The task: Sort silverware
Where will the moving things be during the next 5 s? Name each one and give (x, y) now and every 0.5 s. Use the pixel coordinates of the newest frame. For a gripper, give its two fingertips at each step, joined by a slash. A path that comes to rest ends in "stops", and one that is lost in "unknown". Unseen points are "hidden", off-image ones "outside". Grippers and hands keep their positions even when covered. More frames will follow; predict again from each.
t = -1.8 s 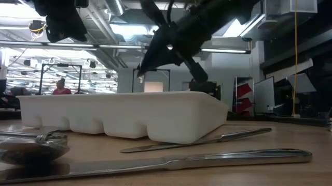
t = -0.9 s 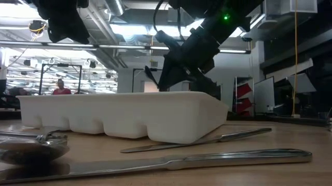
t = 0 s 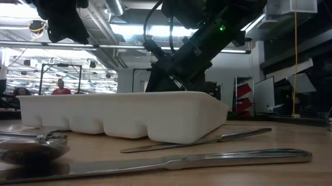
large metal spoon: (32, 148) (32, 148) (32, 148) (32, 148) (32, 148) (31, 149) (52, 146) (63, 144) (71, 134) (93, 92) (116, 61)
robot's left gripper: (87, 43)/(88, 38) (82, 47)/(83, 42) (76, 27)/(73, 20) outside (59, 91)/(32, 87) (51, 137)/(24, 141) (44, 148)/(35, 151) (46, 145)/(44, 146) (54, 135)/(52, 136) (71, 105)/(68, 105) (116, 54)/(114, 52)
robot's right gripper: (146, 101)/(147, 103) (143, 98)/(145, 100) (143, 73)/(144, 74) (153, 23)/(154, 24) outside outside outside outside outside outside outside

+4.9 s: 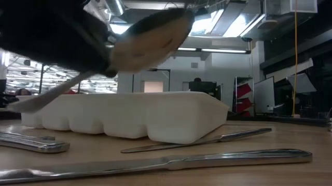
large metal spoon: (115, 58) (121, 71) (127, 83) (121, 88) hidden hidden hidden hidden hidden hidden hidden
robot's left gripper: (105, 68)/(103, 67) (157, 13)/(157, 12) (145, 79)/(146, 79) (140, 88)/(141, 87) (142, 105)/(143, 104) (142, 109)/(143, 109) (143, 112)/(144, 111) (142, 114)/(149, 109) (141, 72)/(145, 65) (134, 68)/(137, 62) (132, 70)/(135, 65)
robot's right gripper: outside outside outside outside outside outside (266, 22)/(266, 23) (293, 48)/(294, 49) outside outside outside

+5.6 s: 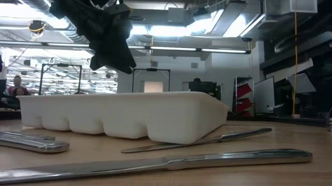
metal fork: (330, 125) (330, 125) hidden (325, 102) (247, 69) (179, 77) hidden hidden hidden hidden hidden
robot's left gripper: (130, 71)/(133, 66) (130, 71)/(133, 66) (130, 71)/(133, 66) (130, 62)/(133, 56) (130, 58)/(132, 52) (129, 58)/(132, 51) (129, 58)/(131, 51) (127, 60)/(129, 54) (126, 60)/(128, 53) (118, 66)/(120, 60) (117, 67)/(119, 61)
robot's right gripper: outside outside outside outside (239, 68)/(240, 69) (179, 72)/(180, 73) (164, 94)/(165, 95) (168, 101)/(171, 104) (170, 101)/(175, 107) (187, 69)/(191, 74) (283, 77)/(288, 79)

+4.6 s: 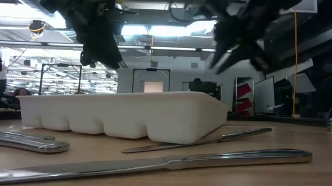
metal fork: hidden hidden hidden hidden hidden (289, 104) (203, 61) (166, 73) hidden hidden hidden
robot's right gripper: (207, 69)/(212, 74) (308, 81)/(313, 82) outside outside outside (316, 120)/(316, 121) (196, 54)/(196, 55) (166, 79)/(166, 80) (167, 99)/(167, 99) (166, 98)/(169, 101) (164, 99)/(168, 103)

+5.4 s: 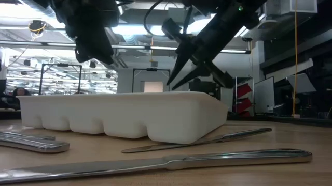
wide-handled metal utensil: (26, 143) (26, 143) (26, 143) (27, 143) (29, 143) (29, 140) (26, 132) (25, 111) (40, 80) (92, 84) (93, 88)
metal table knife: (21, 136) (21, 136) (21, 136) (26, 135) (34, 134) (38, 133) stops
robot's left gripper: (110, 62)/(111, 55) (75, 45)/(68, 34) (4, 70)/outside (2, 134)/outside (9, 136)/outside outside outside outside (41, 72)/(35, 73) (98, 70)/(94, 72) (107, 85)/(104, 86)
robot's right gripper: (167, 85)/(171, 89) (173, 73)/(176, 77) (161, 56)/(164, 61) (161, 57)/(164, 61) (162, 57)/(164, 61) (161, 57)/(164, 61) (162, 57)/(164, 61) (162, 55)/(165, 60) (163, 48)/(166, 53) stops

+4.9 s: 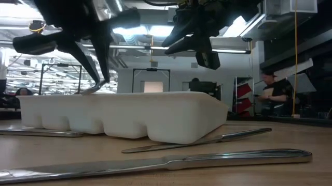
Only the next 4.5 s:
robot's left gripper: (106, 81)/(103, 82) (117, 91)/(115, 92) (115, 94)/(112, 94) (103, 113)/(98, 114) (121, 110)/(113, 112) (122, 70)/(115, 73) (73, 43)/(68, 36) (14, 99)/outside (8, 132)/outside outside
robot's right gripper: (163, 47)/(166, 53) (164, 48)/(166, 53) (164, 48)/(166, 53) (164, 47)/(166, 53) (163, 47)/(166, 52) (168, 39)/(169, 45) (187, 13)/(185, 21) (232, 15)/(231, 21) (257, 30)/(256, 34) (256, 33)/(256, 36)

